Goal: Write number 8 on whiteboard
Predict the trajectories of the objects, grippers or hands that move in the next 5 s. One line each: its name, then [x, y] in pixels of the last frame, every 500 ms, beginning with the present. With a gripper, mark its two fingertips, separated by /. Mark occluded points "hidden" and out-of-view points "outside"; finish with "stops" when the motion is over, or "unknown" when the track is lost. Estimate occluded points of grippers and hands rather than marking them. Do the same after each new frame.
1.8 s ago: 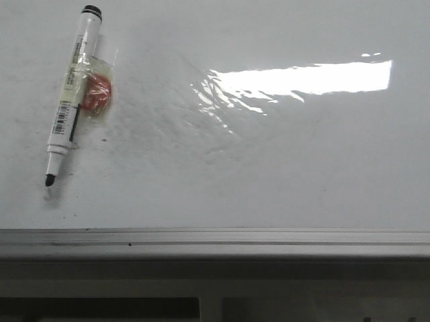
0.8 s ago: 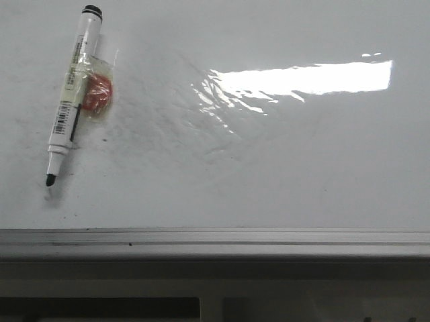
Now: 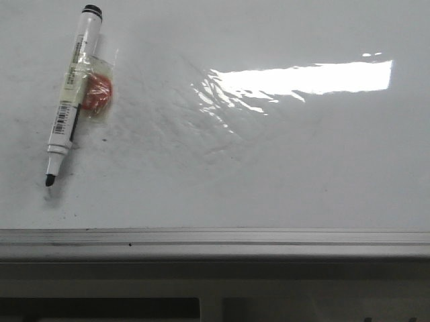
white marker with taped red magnet: [75, 95] [75, 95] [75, 95] [75, 95] [75, 95] [77, 94] [85, 87] [99, 73] [109, 59] [119, 48] [127, 47]
left gripper: outside outside outside outside [67, 108]/[52, 104] [77, 121]/[62, 114] [78, 122]/[64, 111] [83, 114]/[69, 94] [87, 102]/[74, 75] [86, 86]/[74, 55] [66, 57]/[50, 28]

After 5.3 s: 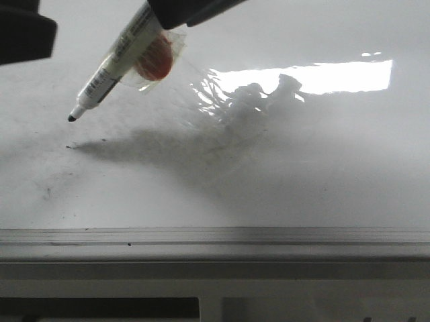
white marker with taped red magnet: [132, 47] [175, 0] [229, 5] [243, 7] [216, 1] [188, 25] [162, 52] [146, 64] [144, 65] [142, 65] [106, 78]
left gripper: [54, 40]/[36, 12] outside outside outside outside [8, 85]/[0, 60] [72, 104]/[59, 69] [135, 122]/[117, 79] [135, 121]/[113, 83] [136, 120]/[111, 83] [101, 132]/[78, 106]
right gripper: [158, 16]/[183, 14] outside outside outside outside [224, 7]/[246, 9] [208, 15]/[233, 20] [191, 21]/[220, 28] [189, 16]/[218, 24] [188, 12]/[215, 20] [180, 18]/[230, 30]

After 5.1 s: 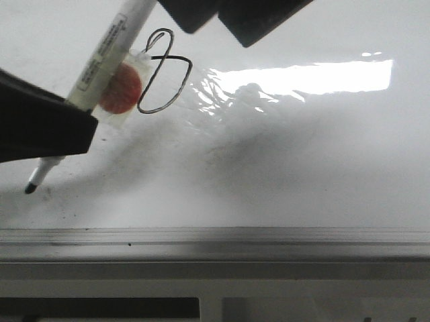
white marker with taped red magnet: [97, 82] [44, 97] stops
left gripper: [92, 135]/[70, 112] [55, 123]/[36, 125] [59, 120]/[39, 127] [64, 119]/[43, 129] [60, 107]/[36, 120] [40, 76]/[19, 95] outside outside outside outside outside
right gripper: [178, 19]/[234, 32] [179, 22]/[234, 34] [181, 23]/[236, 35] [182, 24]/[237, 37] [187, 26]/[238, 38] [229, 23]/[266, 31] [353, 4]/[371, 3] outside outside outside outside

